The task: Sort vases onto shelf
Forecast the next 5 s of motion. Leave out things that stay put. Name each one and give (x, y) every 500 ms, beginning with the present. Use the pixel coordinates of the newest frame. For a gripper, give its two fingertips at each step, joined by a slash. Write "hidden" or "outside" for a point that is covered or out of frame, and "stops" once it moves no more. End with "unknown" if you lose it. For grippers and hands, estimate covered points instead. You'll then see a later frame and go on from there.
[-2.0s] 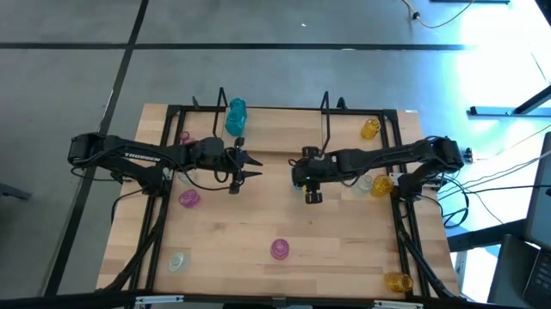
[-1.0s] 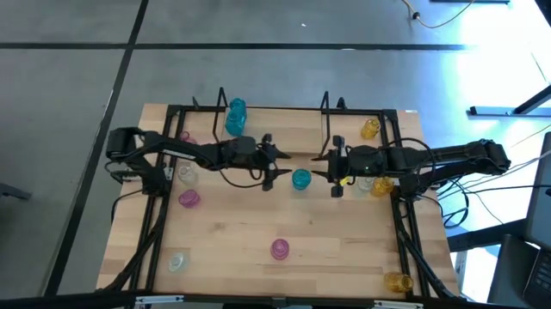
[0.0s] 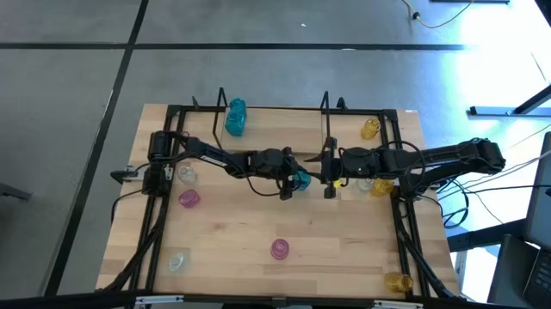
teal glass vase: (301, 179) (299, 179) (292, 173) (262, 151) (243, 141) (238, 139) (236, 137) (234, 135) stops
robot's left gripper: (307, 171)/(307, 182) (305, 174)/(305, 181) (298, 166)/(298, 174) (266, 143)/(269, 151) (244, 133)/(250, 139) (239, 129)/(244, 135) (238, 129)/(245, 136) (239, 124)/(245, 131) (238, 122)/(245, 129) (244, 124)/(250, 132) (233, 157)/(236, 166)

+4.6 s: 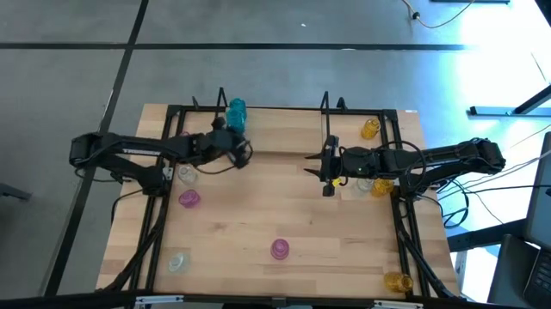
pink glass vase: (280, 249) (280, 249) (280, 249) (280, 249) (280, 249) (280, 249) (279, 248) (278, 247) (277, 241) (273, 205) (270, 151)
robot's left gripper: (246, 132)/(251, 141) (231, 155)/(235, 164) (229, 144)/(234, 153) (245, 159)/(247, 168) (265, 187)/(263, 198) (261, 212)/(259, 223) (256, 228)/(254, 239) (258, 228)/(257, 239) (258, 228)/(256, 239) (251, 222)/(250, 233) (251, 205)/(251, 215)
robot's right gripper: (304, 168)/(305, 159) (304, 168)/(305, 159) (304, 168)/(305, 159) (304, 168)/(305, 159) (298, 193)/(297, 184) (291, 242)/(288, 232) (284, 257)/(280, 241) (278, 251)/(276, 238) (277, 244)/(277, 240) (272, 206)/(272, 202) (266, 147)/(267, 143)

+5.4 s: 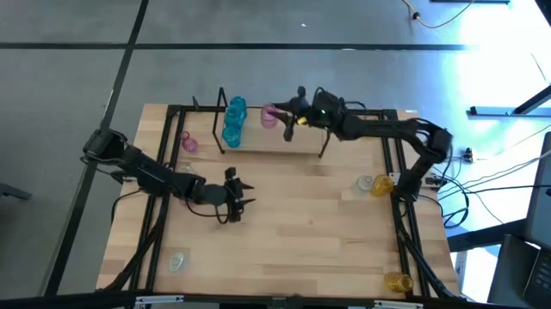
pink glass vase: (269, 116) (259, 115) stops
robot's left gripper: (255, 189)/(256, 199) (255, 189)/(256, 199) (255, 189)/(256, 200) (256, 190)/(256, 201) (256, 191)/(256, 201) (256, 190)/(256, 201) (245, 182)/(246, 193) (194, 184)/(199, 193) (183, 190)/(188, 199) (184, 192)/(189, 200) (185, 194)/(189, 201)
robot's right gripper: (269, 111)/(270, 107) (254, 106)/(255, 103) (254, 104)/(256, 102) (256, 107)/(257, 104) (255, 109)/(258, 102) (260, 102)/(264, 94) (286, 141)/(286, 130) (292, 163)/(291, 151) stops

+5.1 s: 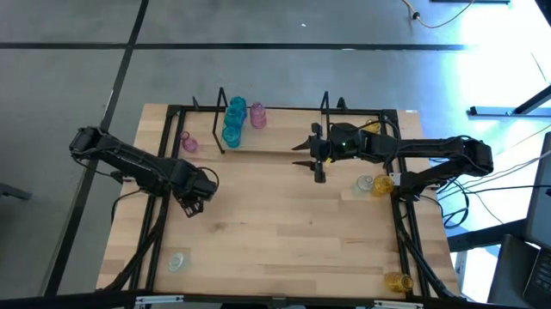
wide pink glass vase: hidden hidden hidden (257, 136) (257, 130) stops
robot's left gripper: (185, 194)/(189, 201) (201, 189)/(204, 197) (233, 170)/(234, 178) (254, 137)/(255, 145) (251, 125)/(252, 132) (251, 120)/(252, 127) stops
robot's right gripper: (293, 162)/(292, 150) (294, 164)/(294, 153) (300, 180)/(298, 169) stops

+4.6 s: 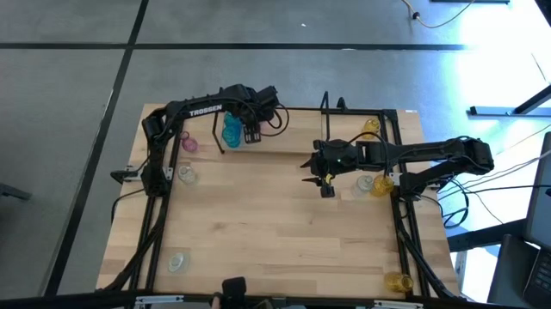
robot's left gripper: (252, 119)/(253, 128) (252, 119)/(253, 127) (252, 118)/(253, 127) (252, 119)/(254, 128) (251, 115)/(252, 126) (249, 108)/(251, 120) (220, 115)/(225, 127) (193, 117)/(201, 128) (188, 133)/(195, 143) (185, 136)/(191, 145) (187, 140)/(193, 148)

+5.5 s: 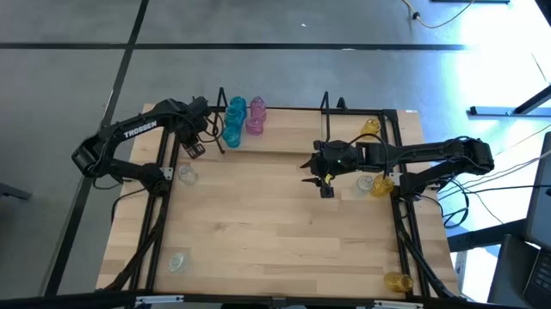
narrow-necked pink vase: (189, 142) (196, 152) (202, 162) (223, 165) (251, 152) (254, 139) stops
robot's left gripper: (190, 143)/(191, 145) (193, 146)/(194, 147) (200, 158)/(201, 159) (220, 163)/(220, 164) (251, 144)/(252, 146) (251, 133)/(251, 135) (252, 132)/(253, 137) (249, 129)/(250, 137) (208, 148)/(212, 155) (185, 171)/(189, 177) (186, 172)/(190, 178)

